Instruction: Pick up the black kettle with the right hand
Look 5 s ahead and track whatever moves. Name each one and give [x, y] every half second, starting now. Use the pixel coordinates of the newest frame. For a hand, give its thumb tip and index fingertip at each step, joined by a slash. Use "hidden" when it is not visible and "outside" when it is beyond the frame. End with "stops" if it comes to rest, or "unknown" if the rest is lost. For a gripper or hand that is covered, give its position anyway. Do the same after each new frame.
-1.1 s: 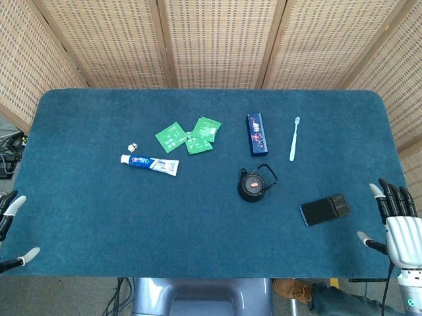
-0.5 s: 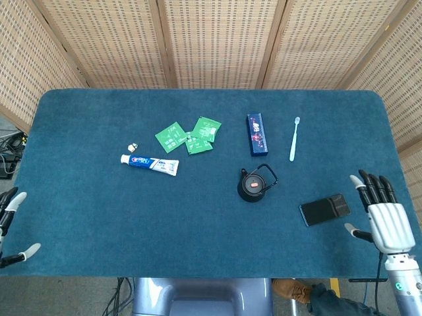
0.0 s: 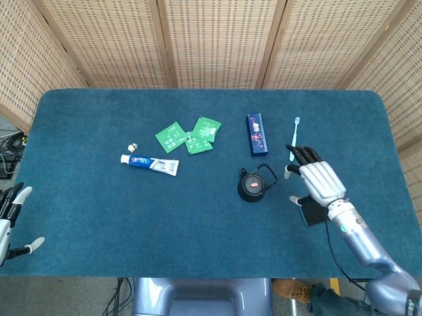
black kettle lid: [254, 184] [254, 184] [254, 184] [254, 184] [254, 184] [250, 184] [239, 187] [228, 200] stops
right robot hand: [291, 197]/[286, 176] [260, 185]/[258, 175] [254, 185]/[253, 178] [252, 187]/[251, 180] [252, 188]/[251, 181] [248, 188]/[247, 181] [237, 191]/[235, 184] [228, 206]/[223, 194] [241, 212]/[227, 178] [289, 216]/[283, 176] [338, 219]/[338, 174]

